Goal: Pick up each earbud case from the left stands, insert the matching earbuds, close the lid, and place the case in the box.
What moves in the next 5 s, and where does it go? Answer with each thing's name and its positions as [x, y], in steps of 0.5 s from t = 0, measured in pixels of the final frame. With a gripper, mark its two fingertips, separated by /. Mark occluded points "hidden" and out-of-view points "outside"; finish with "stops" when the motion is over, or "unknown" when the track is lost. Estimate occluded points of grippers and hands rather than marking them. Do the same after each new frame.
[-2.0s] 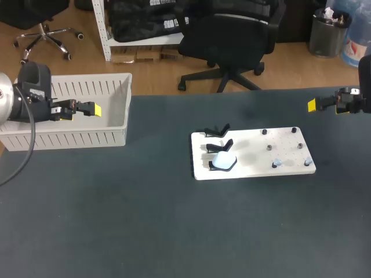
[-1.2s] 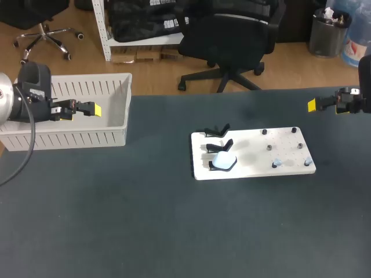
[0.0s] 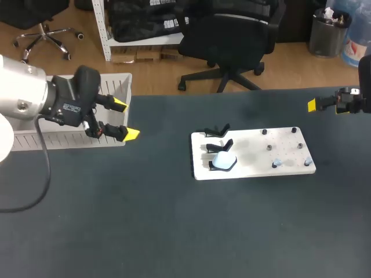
robot's left gripper: [126, 109]/[136, 133] [131, 110]/[138, 134] [150, 123]/[151, 151] [171, 131]/[170, 159] [191, 140]/[189, 163] [206, 152]/[205, 166] [214, 152]/[213, 167] [219, 153]/[218, 169] [221, 152]/[221, 168] stops

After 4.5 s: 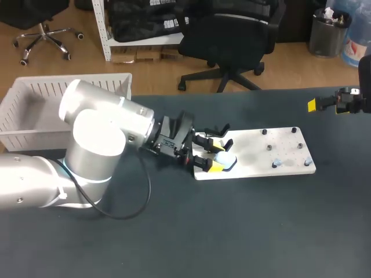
light blue earbud case: [224, 160] [224, 160] [224, 160] [225, 159] [230, 143] [231, 133] [227, 131] [226, 131] [222, 130] [219, 128] [216, 126]
robot's left gripper: [223, 152]/[223, 167] [223, 154]/[223, 166] [224, 158]/[224, 166] [225, 158]/[225, 164] [230, 142]/[229, 150] [234, 128]/[234, 137] [228, 127]/[228, 136] [229, 127]/[228, 136] [223, 130]/[223, 138] [222, 126]/[222, 135] [216, 123]/[216, 131]
robot's right gripper: [311, 109]/[337, 111] [311, 109]/[337, 111] [311, 109]/[337, 111] [311, 109]/[337, 111] [311, 109]/[337, 111] [311, 109]/[337, 111] [311, 109]/[337, 111] [311, 109]/[337, 111] [311, 109]/[337, 111] [296, 114]/[321, 112] [267, 129]/[290, 121]

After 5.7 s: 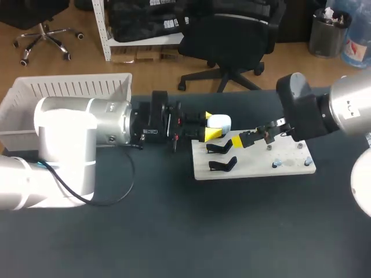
robot's right gripper: [236, 143]/[259, 133] [229, 139]/[252, 131] [224, 136]/[247, 128] [223, 134]/[245, 128] [223, 133]/[246, 128] [223, 133]/[246, 128] [223, 131]/[246, 126] [224, 120]/[247, 114] [254, 115]/[278, 106] [279, 134]/[308, 125] [298, 151]/[323, 141]

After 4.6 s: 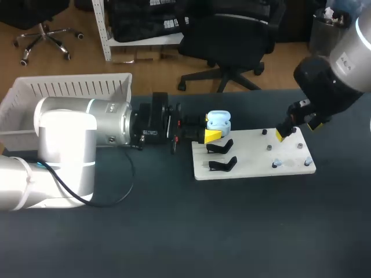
light blue earbud: [308, 161] [308, 161] [308, 161] [308, 161] [308, 161] [308, 161] [309, 161] [310, 161] [310, 160] [304, 150] [284, 126]
robot's right gripper: [281, 138]/[311, 128] [302, 152]/[323, 144] [304, 164]/[323, 156] [299, 165]/[318, 156] [302, 163]/[317, 156] [305, 164]/[318, 158] [307, 165]/[317, 160] [309, 164]/[315, 161] [309, 162]/[314, 159] [304, 156]/[309, 154] [284, 130]/[290, 127]

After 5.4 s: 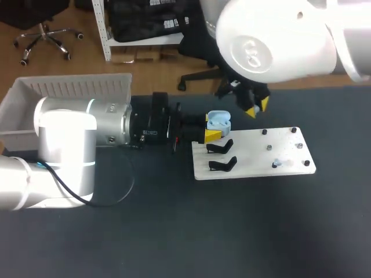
light blue earbud: [256, 109] [241, 114] [234, 109] [232, 108] [233, 111] [229, 114] [225, 116] [223, 117] [225, 117] [223, 116] [221, 116]
robot's right gripper: [254, 114]/[260, 109] [239, 117]/[245, 112] [233, 112]/[239, 108] [231, 109]/[239, 109] [231, 113]/[239, 113] [231, 114]/[239, 114] [227, 118]/[235, 120] [224, 120]/[231, 123] [227, 118]/[233, 121] [224, 116]/[230, 119] [221, 116]/[227, 119]

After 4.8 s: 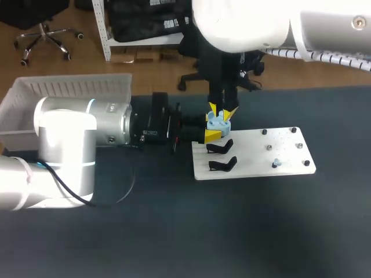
light blue earbud: [221, 116] [220, 116] [220, 117] [220, 117] [221, 118] [221, 119] [221, 121] [222, 122] stops
robot's right gripper: [222, 117]/[227, 120] [221, 117]/[227, 120] [221, 118]/[226, 121] [221, 118]/[227, 121] [222, 119]/[227, 122] [222, 120]/[228, 123] [222, 122]/[228, 125] [219, 122]/[229, 126] [218, 118]/[229, 123] [252, 127]/[268, 130] [267, 145]/[283, 149]

